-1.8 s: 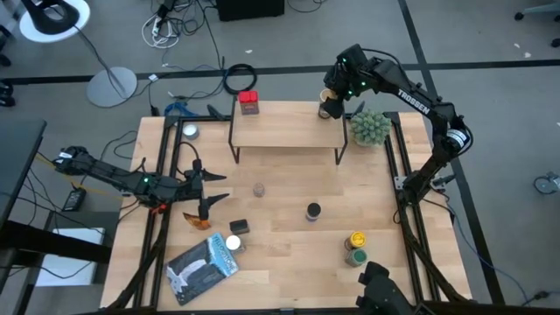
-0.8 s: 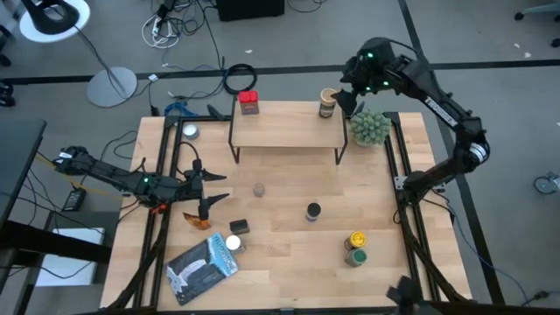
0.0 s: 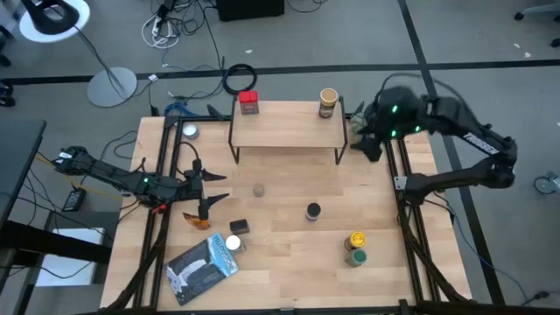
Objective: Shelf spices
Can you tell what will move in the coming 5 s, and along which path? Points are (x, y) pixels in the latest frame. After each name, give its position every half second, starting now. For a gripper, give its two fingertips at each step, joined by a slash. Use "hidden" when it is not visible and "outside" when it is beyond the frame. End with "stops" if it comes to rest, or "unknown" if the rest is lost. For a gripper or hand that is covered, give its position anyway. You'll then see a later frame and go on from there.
robot's right gripper: (350, 148)/(356, 135) (339, 185)/(346, 174) (339, 196)/(346, 185) (334, 203)/(339, 190) (332, 205)/(338, 193) (332, 206)/(336, 190) (320, 212)/(323, 196) (312, 219)/(314, 203) (306, 224)/(306, 208) (298, 221)/(300, 205) (298, 218)/(299, 208)

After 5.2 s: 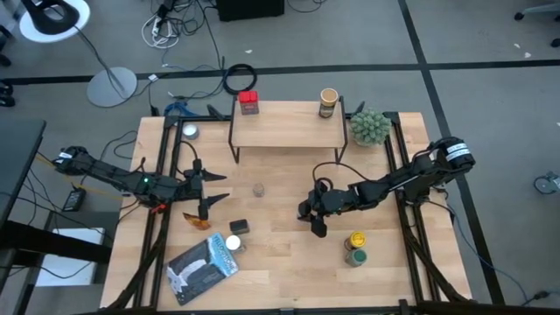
black-lidded spice jar: (304, 212) (309, 196) (326, 157) (328, 129) (329, 121) stops
robot's right gripper: (298, 219)/(300, 207) (302, 204)/(303, 192) (320, 158)/(323, 145) (319, 136)/(322, 124) (323, 127)/(325, 116) (321, 127)/(323, 118) (322, 127)/(325, 116) (324, 125)/(328, 111) (343, 132)/(349, 119) (361, 157)/(365, 150) (352, 181)/(352, 180)

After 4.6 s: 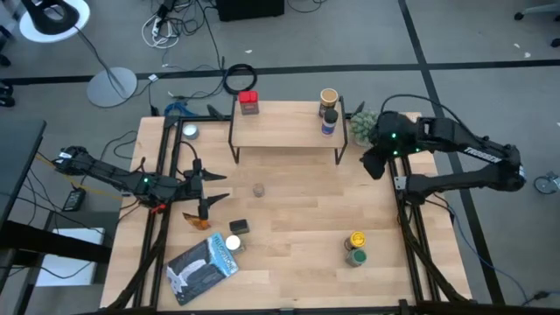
robot's right gripper: (360, 161)/(362, 157) (350, 186)/(350, 186) (336, 199)/(338, 196) (334, 204)/(339, 192) (328, 206)/(336, 191) (292, 197)/(298, 181) (263, 216)/(264, 198) (257, 225)/(258, 206) (252, 213)/(255, 194) (272, 202)/(279, 187) (276, 207)/(282, 191)

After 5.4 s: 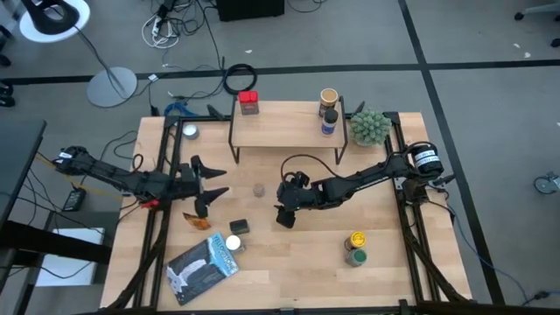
orange spice pouch: (198, 221) (198, 221) (198, 221) (198, 221) (200, 215) (202, 208) (222, 193) (246, 164) (266, 129) (267, 113) (268, 115)
robot's left gripper: (226, 172)/(229, 188) (219, 174)/(221, 187) (204, 200)/(206, 211) (191, 206)/(193, 217) (192, 207)/(194, 217) (197, 207)/(197, 207) (211, 188)/(211, 188) (234, 163)/(234, 163) (255, 119)/(255, 119) (258, 106)/(258, 106) (261, 111)/(261, 111)
robot's right gripper: (275, 207)/(282, 191) (275, 208)/(282, 193) (275, 208)/(282, 193) (275, 209)/(282, 193) (275, 212)/(282, 196) (286, 212)/(293, 196) (291, 209)/(300, 194) (300, 206)/(305, 192) (306, 203)/(310, 188) stops

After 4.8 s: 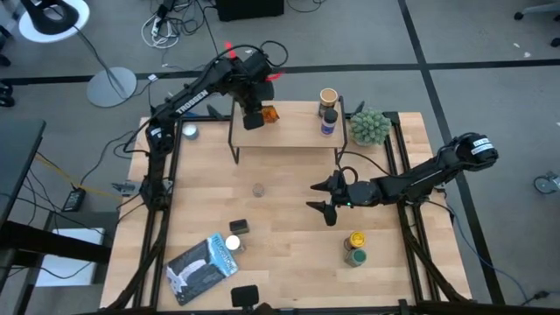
robot's left gripper: (260, 110)/(260, 110) (263, 108)/(263, 110) (260, 111)/(260, 113) (251, 104)/(252, 107) (244, 130)/(245, 133) (225, 157)/(225, 159) (227, 166)/(228, 169) (228, 165)/(228, 167) (230, 179)/(230, 182) (229, 172)/(229, 175) (229, 174)/(230, 177)
robot's right gripper: (307, 203)/(311, 188) (307, 203)/(311, 188) (307, 203)/(311, 188) (307, 203)/(311, 188) (307, 202)/(311, 187) (305, 192)/(311, 178) (299, 187)/(306, 170) (300, 188)/(307, 173) (319, 186)/(327, 172) (349, 198)/(358, 185) (376, 224)/(383, 210)

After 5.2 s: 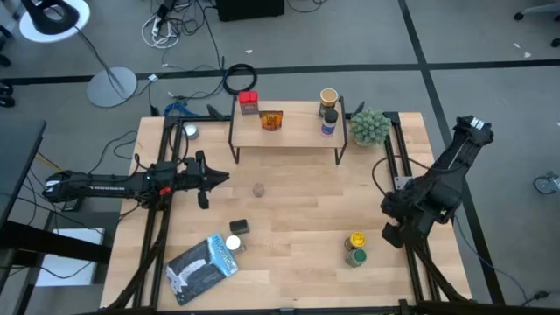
yellow-lidded spice jar: (354, 242) (353, 239) (348, 234) (325, 212) (320, 208) (320, 207) (320, 207) (318, 207) (313, 208) stops
green-lidded spice jar: (356, 257) (351, 256) (338, 253) (313, 242) (308, 240) stops
robot's right gripper: (384, 232)/(391, 217) (368, 251)/(375, 236) (343, 242)/(352, 228) (313, 215)/(322, 202) (309, 207)/(318, 193) (304, 197)/(313, 183) (336, 192)/(346, 179) (331, 209)/(342, 199) (311, 219)/(318, 207) (307, 216)/(314, 202) (317, 211)/(323, 196)

